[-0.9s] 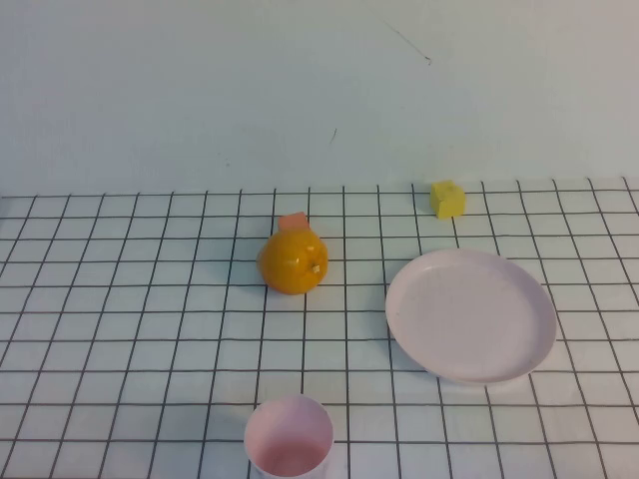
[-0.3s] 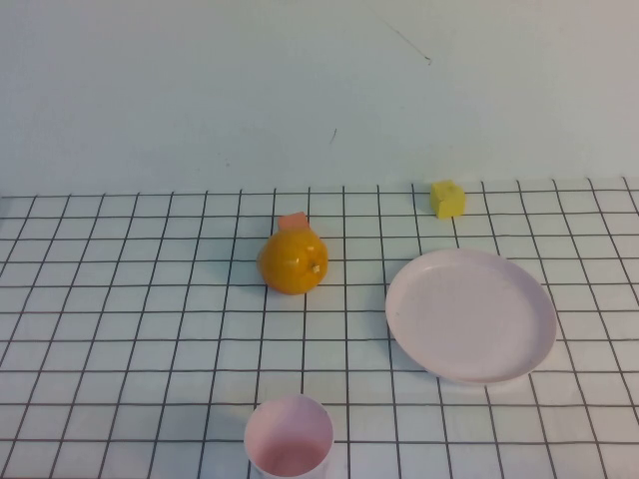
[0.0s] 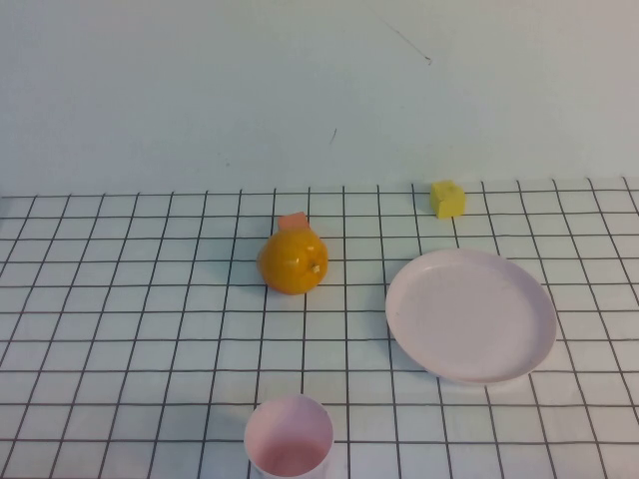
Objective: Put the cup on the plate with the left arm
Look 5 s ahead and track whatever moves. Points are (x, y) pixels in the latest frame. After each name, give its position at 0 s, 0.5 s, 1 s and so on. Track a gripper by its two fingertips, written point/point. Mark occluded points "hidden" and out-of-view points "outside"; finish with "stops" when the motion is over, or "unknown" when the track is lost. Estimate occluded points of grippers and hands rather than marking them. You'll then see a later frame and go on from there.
pink cup: (290, 442) (290, 442) (290, 442) (290, 442) (290, 442) (289, 440) (289, 435) (288, 430) (315, 391) (385, 302) (430, 296)
robot's left gripper: outside outside outside outside (112, 439)/(112, 439) (212, 404)/(212, 404) (260, 374)/(307, 383) (251, 413)/(280, 423) (289, 357)/(290, 357) (371, 269)/(372, 270) (434, 280)/(435, 280)

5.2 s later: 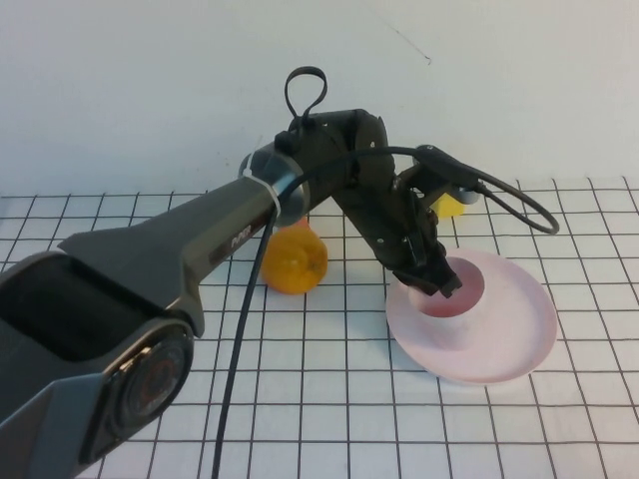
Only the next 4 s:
pink cup: (446, 302) (463, 301) (476, 301) stops
robot's left gripper: (439, 288)/(440, 289) (441, 278)/(468, 297) (427, 202)/(454, 225) outside outside (144, 206)/(144, 206) (151, 313)/(151, 313) outside outside

